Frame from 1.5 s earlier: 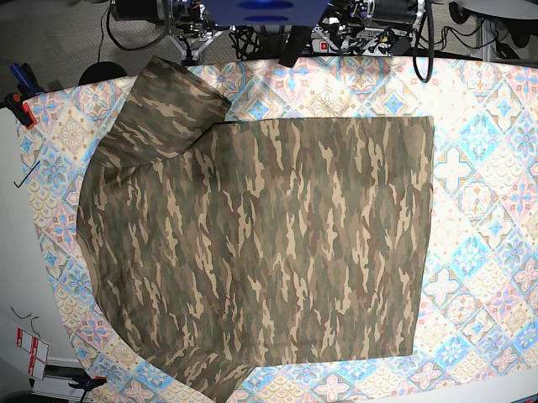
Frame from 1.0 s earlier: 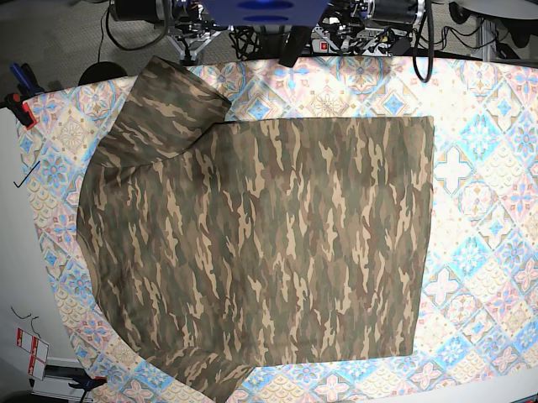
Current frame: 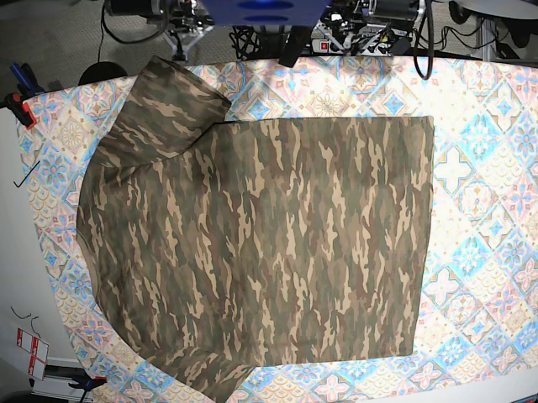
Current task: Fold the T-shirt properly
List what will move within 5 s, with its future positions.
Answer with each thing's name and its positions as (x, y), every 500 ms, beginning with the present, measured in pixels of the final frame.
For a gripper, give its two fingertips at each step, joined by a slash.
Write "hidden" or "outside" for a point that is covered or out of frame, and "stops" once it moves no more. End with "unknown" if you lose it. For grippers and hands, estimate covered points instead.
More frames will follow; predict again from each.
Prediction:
robot's left gripper: (344, 27)/(344, 27) (366, 10)/(365, 10) (372, 8)/(371, 8) (398, 22)/(397, 22) (401, 72)/(400, 72) (395, 114)/(394, 114) (434, 132)/(433, 132) (459, 132)/(458, 132) (459, 131)/(458, 131) (459, 128)/(459, 128) (464, 123)/(464, 123)
robot's right gripper: (193, 21)/(193, 21) outside outside outside (145, 22)/(145, 22) (141, 75)/(141, 75) (160, 110)/(154, 110) (143, 126)/(129, 121) (140, 113)/(130, 107) (171, 98)/(160, 93) (182, 96)/(171, 93)

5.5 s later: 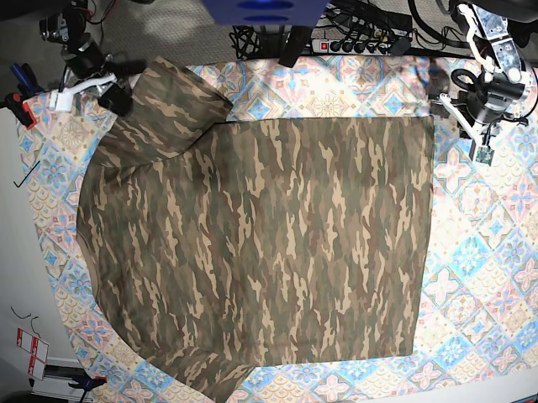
robot's left gripper: (465, 124)/(464, 124) (464, 123)/(463, 123) (456, 122)/(455, 122) (474, 121)/(456, 115) (453, 116)/(435, 112) (442, 113)/(424, 109) (448, 131)/(429, 124) (451, 123)/(435, 119) (439, 112)/(423, 108) (404, 117)/(390, 112) (394, 119)/(391, 119)
robot's right gripper: (135, 101)/(126, 96) (153, 96)/(145, 92) (182, 93)/(174, 90) (182, 93)/(174, 90) (181, 93)/(172, 90) (181, 93)/(172, 90) (181, 93)/(172, 91) (181, 93)/(172, 91) (181, 92)/(172, 90) (181, 92)/(172, 90) (175, 92)/(175, 92)

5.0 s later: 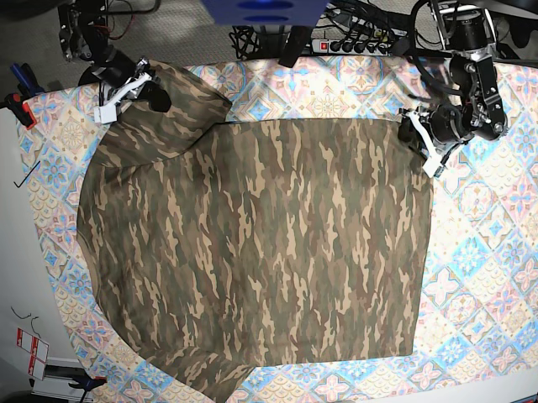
camouflage T-shirt: (248, 235) (255, 227) (262, 219) (264, 222) (264, 238) (266, 251) (266, 256) (267, 260) (269, 264) stops
robot's left gripper: (393, 120)/(390, 120) (400, 110)/(400, 110) (419, 91)/(418, 91) (429, 103)/(429, 103) (437, 129)/(436, 129) (456, 163)/(455, 162) (449, 175)/(448, 175) (442, 188)/(441, 188) (434, 190)/(433, 190) (433, 204)/(432, 204) (415, 211)/(414, 211)
robot's right gripper: (175, 92)/(175, 92) (176, 86)/(175, 86) (147, 96)/(146, 96) (138, 114)/(137, 114) (135, 148)/(134, 148) (126, 179)/(126, 179) (127, 192)/(126, 192) (125, 218)/(125, 218) (133, 233)/(133, 233) (140, 242)/(139, 242) (143, 261)/(143, 261)

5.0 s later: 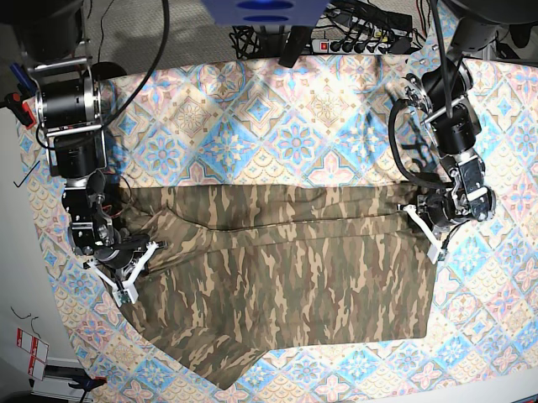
robot's left gripper: (415, 211)/(414, 211) (415, 209)/(414, 209) (430, 205)/(418, 204) (463, 242)/(450, 241) (473, 224)/(459, 224) (476, 211)/(461, 211) (473, 206)/(459, 205) (474, 206)/(459, 205) (473, 202)/(459, 201) (461, 212)/(447, 211) (455, 213)/(442, 212)
robot's right gripper: (143, 261)/(143, 261) (155, 278)/(141, 283) (156, 287)/(141, 292) (160, 290)/(140, 296) (138, 305)/(116, 308) (101, 242)/(78, 239) (105, 204)/(78, 196) (119, 182)/(94, 176) (122, 205)/(97, 197) (129, 212)/(109, 207) (131, 212)/(108, 207)

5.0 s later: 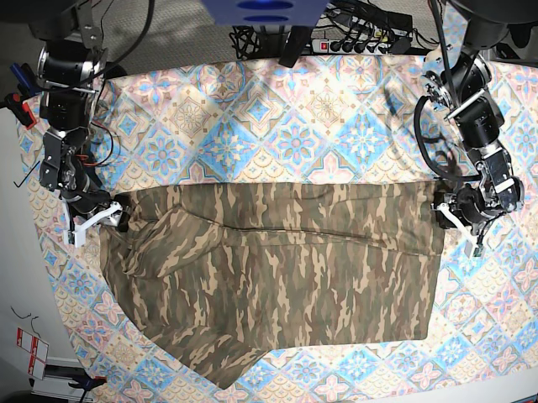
camouflage T-shirt: (269, 267) (269, 267) (269, 266) (274, 258) (277, 243) (263, 217) (260, 205) (257, 192) (255, 180) stops
robot's left gripper: (455, 213)/(442, 212) (434, 210)/(422, 210) (415, 199)/(412, 200) (418, 179)/(416, 179) (442, 146)/(440, 145) (441, 127)/(439, 127) (436, 110)/(434, 109) (441, 79)/(439, 78) (441, 90)/(439, 89) (441, 89)/(439, 87) (471, 97)/(442, 82)
robot's right gripper: (131, 212)/(108, 207) (132, 212)/(108, 207) (125, 209)/(113, 206) (120, 202)/(116, 201) (112, 189)/(109, 189) (87, 154)/(84, 153) (83, 139)/(79, 139) (71, 114)/(68, 114) (72, 120)/(65, 119) (75, 124)/(52, 120) (75, 124)/(52, 121)

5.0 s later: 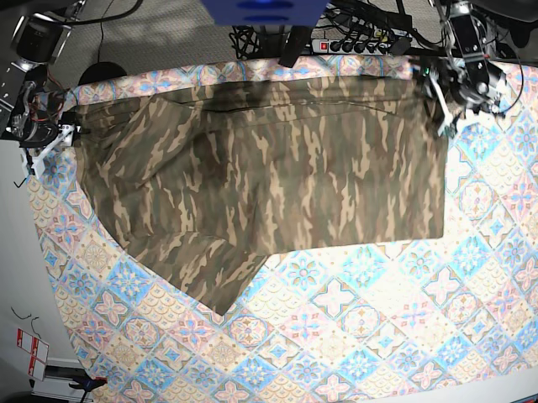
camouflage T-shirt: (256, 175) (260, 157) (260, 157) (260, 157) (260, 157) (260, 157) (271, 157) (278, 156) (260, 153) (250, 151) (250, 151)
robot's left gripper: (471, 97)/(442, 82) (494, 91)/(462, 73) (493, 110)/(462, 93) (468, 97)/(437, 76) (455, 75)/(425, 53) (447, 70)/(418, 50) (462, 73)/(433, 58) (468, 73)/(443, 67) (437, 206)/(408, 196) (427, 203)/(398, 190) (425, 201)/(396, 188)
robot's right gripper: (75, 124)/(52, 121) (71, 138)/(47, 135) (70, 140)/(47, 137) (68, 151)/(44, 148) (68, 151)/(44, 148) (68, 152)/(44, 149) (78, 158)/(54, 155) (130, 170)/(104, 167) (95, 200)/(74, 195) (86, 194)/(65, 190) (87, 195)/(65, 191)

